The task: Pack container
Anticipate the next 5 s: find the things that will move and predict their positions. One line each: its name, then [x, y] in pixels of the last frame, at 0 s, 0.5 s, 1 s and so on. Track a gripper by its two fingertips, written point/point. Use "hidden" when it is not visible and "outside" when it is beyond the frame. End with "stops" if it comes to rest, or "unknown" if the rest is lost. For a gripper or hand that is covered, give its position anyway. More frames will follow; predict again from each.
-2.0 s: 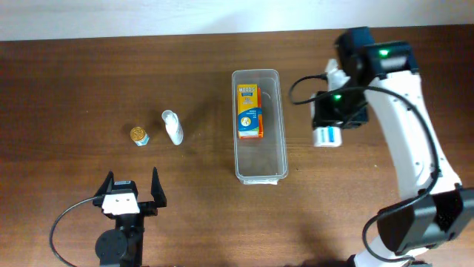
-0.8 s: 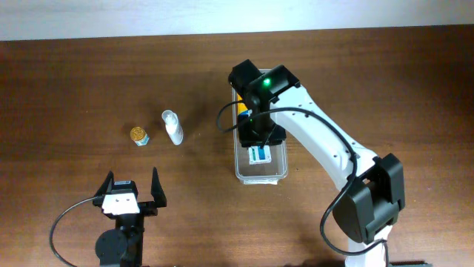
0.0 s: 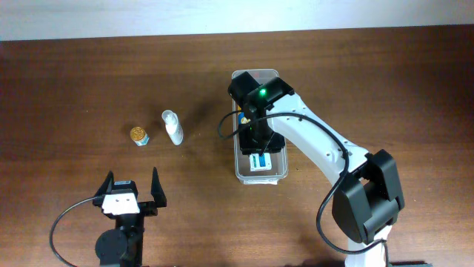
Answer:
robot's left gripper: [113, 173]/[153, 169] [113, 173]/[153, 169] [113, 173]/[153, 169] [113, 173]/[153, 169] [113, 173]/[153, 169] [113, 173]/[153, 169] [113, 173]/[153, 169] [113, 173]/[153, 169] [113, 173]/[153, 169] [113, 173]/[153, 169] [109, 163]/[152, 161]
robot's right gripper: [249, 152]/[265, 151] [251, 156]/[267, 155] [251, 155]/[266, 154] [252, 159]/[268, 158] [248, 156]/[266, 155] [249, 148]/[268, 148] [281, 100]/[306, 100] [379, 85]/[418, 98] [394, 77]/[430, 94] [393, 72]/[428, 89] [393, 72]/[428, 89]

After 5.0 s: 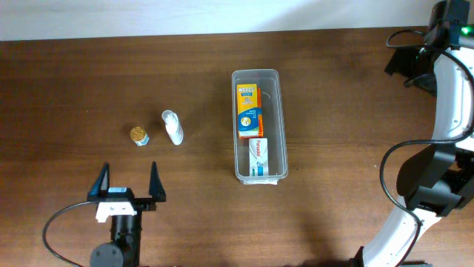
robot's left gripper: [109, 163]/[152, 161] [117, 134]/[162, 143] [139, 79]/[177, 85] [150, 106]/[185, 105] [139, 105]/[176, 102] [146, 110]/[182, 108] [155, 122]/[189, 121] [157, 125]/[190, 124] [158, 124]/[191, 124] [158, 126]/[191, 125] [162, 128]/[187, 128]

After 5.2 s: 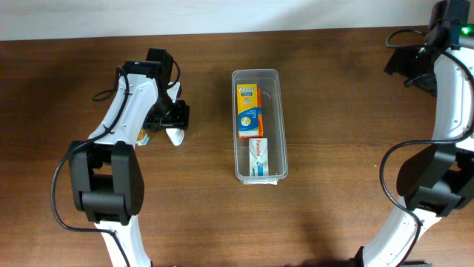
small white bottle: [173, 128] [173, 128] [173, 129] [173, 116] [203, 86] [242, 84] [266, 86] [268, 94] [268, 99] [270, 102] [271, 102]
robot's left gripper: [163, 130]/[185, 129] [165, 128]/[184, 128] [170, 129]/[178, 129] [170, 115]/[180, 114] [212, 68]/[223, 68] [255, 72]/[266, 73] [263, 93]/[273, 93] [263, 99]/[273, 98] [262, 102]/[272, 102] [262, 98]/[274, 98] [260, 97]/[276, 97]

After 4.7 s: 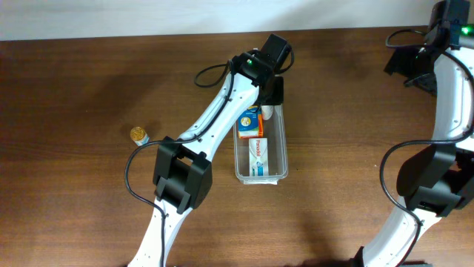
robot's left gripper: [261, 97]/[275, 97] [263, 85]/[279, 85] [234, 57]/[260, 56] [154, 56]/[192, 50] [105, 101]/[143, 93] [117, 133]/[151, 127] [124, 144]/[156, 138] [125, 136]/[155, 131] [125, 135]/[155, 130] [132, 141]/[160, 137] [134, 143]/[158, 139]

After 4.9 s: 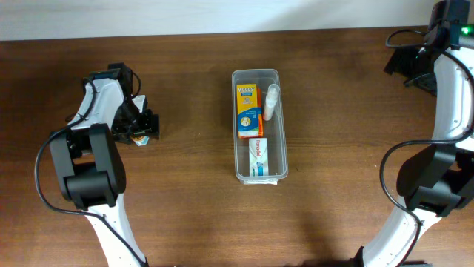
small gold-lidded jar: [139, 136] [140, 136] [141, 136] [142, 136] [161, 106] [216, 103] [238, 118] [251, 137] [256, 146] [260, 151] [260, 151]
robot's left gripper: [133, 143]/[159, 139] [138, 143]/[154, 140] [139, 142]/[153, 140] [140, 143]/[153, 141] [154, 111]/[168, 109] [213, 100]/[228, 103] [255, 119]/[269, 125] [252, 136]/[265, 142] [250, 145]/[263, 151] [260, 151]/[273, 158] [257, 149]/[270, 155]

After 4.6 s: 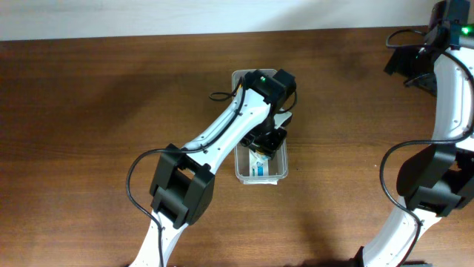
robot's left gripper: [259, 151]/[272, 157] [256, 150]/[269, 156] [254, 151]/[268, 155] [253, 152]/[267, 156] [251, 155]/[265, 159] [251, 153]/[267, 158] [248, 147]/[269, 154] [235, 104]/[265, 110] [180, 77]/[219, 79] [97, 83]/[141, 75] [97, 84]/[141, 76]

